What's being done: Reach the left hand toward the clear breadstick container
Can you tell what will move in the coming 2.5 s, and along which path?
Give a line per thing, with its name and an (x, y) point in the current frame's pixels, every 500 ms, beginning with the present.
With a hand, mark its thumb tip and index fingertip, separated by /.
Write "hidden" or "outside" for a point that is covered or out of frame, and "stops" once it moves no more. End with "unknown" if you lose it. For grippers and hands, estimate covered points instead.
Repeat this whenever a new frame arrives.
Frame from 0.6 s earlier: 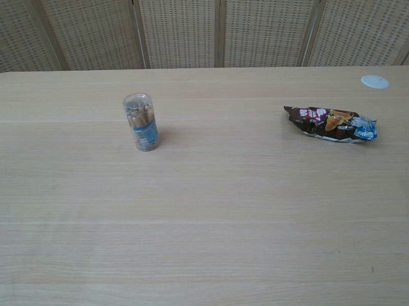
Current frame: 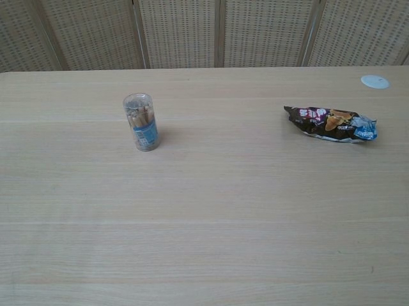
clear breadstick container: (142, 122) (142, 122) (142, 122) (142, 122) (142, 119) (134, 99)
left hand: outside outside (46, 98)/(62, 50) (122, 116)/(127, 81) (152, 118)/(156, 97) (153, 92)/(155, 82)

